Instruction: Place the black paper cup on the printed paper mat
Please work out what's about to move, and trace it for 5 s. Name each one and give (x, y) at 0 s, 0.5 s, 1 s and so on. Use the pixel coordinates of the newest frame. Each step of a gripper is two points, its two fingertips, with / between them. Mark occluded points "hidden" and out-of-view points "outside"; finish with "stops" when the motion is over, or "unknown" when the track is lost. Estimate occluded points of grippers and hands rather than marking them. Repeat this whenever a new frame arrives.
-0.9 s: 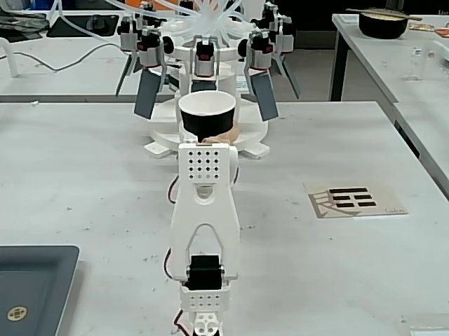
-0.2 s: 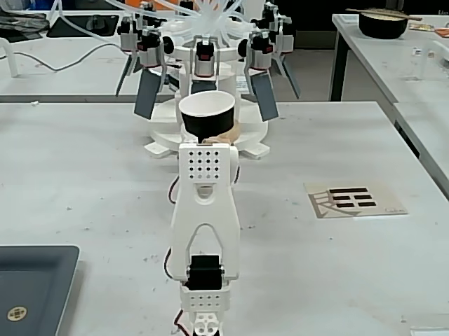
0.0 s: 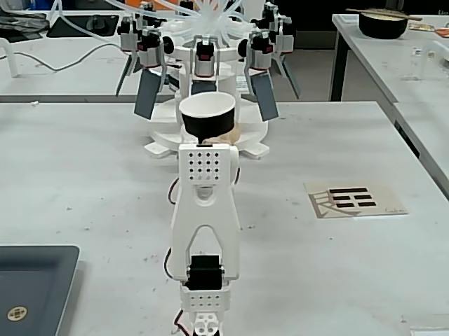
black paper cup: (207, 127) (209, 124) (211, 138) (220, 152) (246, 158) (274, 160) (312, 152) (333, 153) (342, 159) (351, 165) (353, 167)
gripper: (214, 130)/(212, 130) (214, 128)/(212, 128) (216, 145)/(213, 145) (224, 162)/(222, 162) (248, 168)/(244, 168) (279, 165)/(274, 163) (316, 153)/(312, 152) (344, 147)/(341, 146) (359, 147)/(355, 146) (358, 167)/(355, 166) (357, 170)/(345, 165)

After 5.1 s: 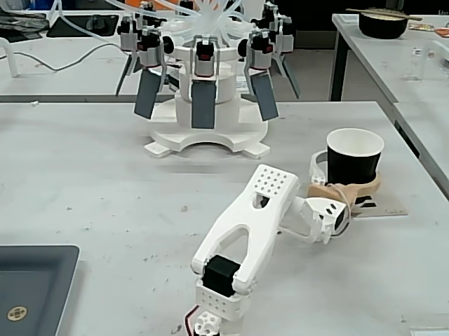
gripper: (356, 174)/(340, 168) (369, 177)/(338, 162) (369, 182)/(332, 164) (359, 181)/(319, 162) (322, 161)/(275, 141) (266, 143)/(215, 130) (218, 133)/(189, 129) (208, 122)/(192, 123) (209, 118)/(200, 118) (214, 122)/(210, 122) (214, 124)/(212, 124)

